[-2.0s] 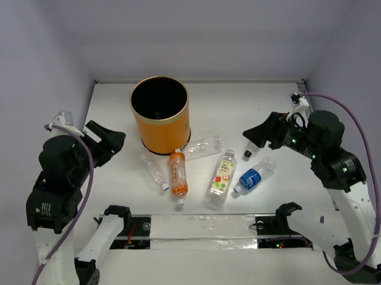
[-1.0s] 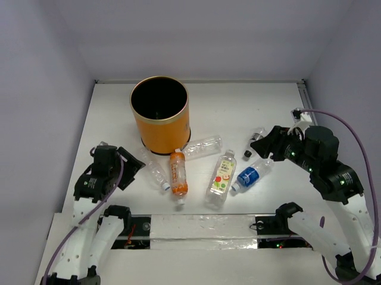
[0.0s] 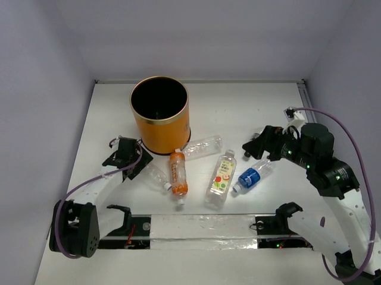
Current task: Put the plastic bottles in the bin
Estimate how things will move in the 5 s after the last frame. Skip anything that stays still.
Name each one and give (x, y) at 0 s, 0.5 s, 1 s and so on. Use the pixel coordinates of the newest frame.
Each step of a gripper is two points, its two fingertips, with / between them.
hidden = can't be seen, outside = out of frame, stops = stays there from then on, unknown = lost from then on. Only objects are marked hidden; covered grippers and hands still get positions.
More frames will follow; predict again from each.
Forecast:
clear bottle with white cap: (153, 170) (149, 170) (135, 137) (129, 83) (143, 80) (161, 100) (160, 105) (154, 114) (151, 118) hidden hidden
small bottle with black cap: (255, 141) (255, 141) (255, 141) (255, 141) (254, 138) (261, 92) (216, 71) (181, 97) (178, 105) stops
left gripper: (153, 157)/(140, 166) (149, 159)/(139, 166) (135, 122)/(127, 134) (128, 65)/(122, 82) (149, 72)/(137, 78) (163, 77)/(134, 83) (168, 107)/(152, 119) (176, 153)/(164, 161) (189, 166)/(171, 172) (191, 168)/(173, 172) (189, 163)/(176, 166)
right gripper: (242, 146)/(243, 148) (240, 141)/(259, 149) (254, 133)/(273, 142) (251, 132)/(267, 142) (250, 131)/(261, 138) (257, 81)/(271, 92) (211, 55)/(228, 67) (171, 66)/(189, 76) (215, 108)/(227, 119) (223, 157)/(242, 163) (221, 166)/(238, 170)

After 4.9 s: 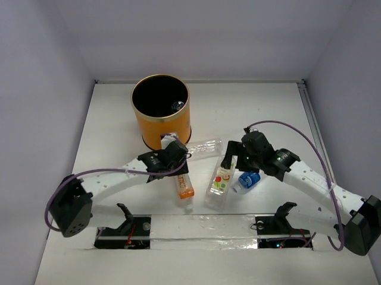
small bottle with black cap: (177, 108) (171, 101) hidden (167, 104) (164, 108) (164, 108) (164, 108) hidden hidden hidden hidden
orange-label bottle: (182, 179) (190, 141) (154, 79) (157, 97) (151, 109) stops
large fruit-label bottle: (221, 178) (221, 178) (221, 178) (225, 171) (221, 124) (188, 77) (173, 79) (165, 96) (163, 100) stops
clear bottle with white cap: (200, 150) (200, 148) (200, 148) (200, 147) (199, 147) (199, 147) (199, 147) (199, 147) (199, 147) (202, 148) (209, 138)
left gripper: (188, 171)/(174, 173) (192, 128)/(180, 138) (158, 76)/(146, 83) (166, 79)/(140, 84) (167, 90)/(143, 99) (155, 128)/(146, 141) (167, 143)/(160, 159) (202, 139)/(195, 163) (222, 134)/(219, 154) (214, 135)/(216, 153) (214, 124)/(219, 140)
right gripper: (221, 166)/(239, 169) (219, 170)/(235, 171) (213, 170)/(232, 173) (216, 166)/(233, 169) (214, 120)/(236, 127) (181, 73)/(199, 84) (178, 74)/(193, 83) (227, 116)/(235, 128) (242, 159)/(258, 172) (249, 165)/(261, 177) (253, 157)/(266, 167)

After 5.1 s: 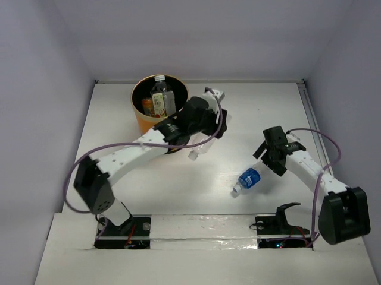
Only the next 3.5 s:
clear bottle with white cap: (210, 136) (164, 81) (145, 81) (143, 98) stops
blue-label bottle: (254, 175) (251, 167) (249, 124) (206, 73) (176, 74) (174, 97) (178, 96) (178, 96)
left gripper: (214, 123)/(219, 138) (177, 63)/(167, 78) (155, 71)/(137, 76) (159, 87)/(137, 91) (139, 78)/(140, 100) (140, 107)/(138, 125) (140, 107)/(137, 125) (135, 116)/(130, 138)
right gripper: (254, 156)/(267, 166) (249, 153)/(263, 162) (248, 107)/(261, 120) (202, 54)/(219, 71) (168, 58)/(183, 70) (163, 90)/(182, 94) (213, 76)/(230, 98) (287, 131)/(299, 159)

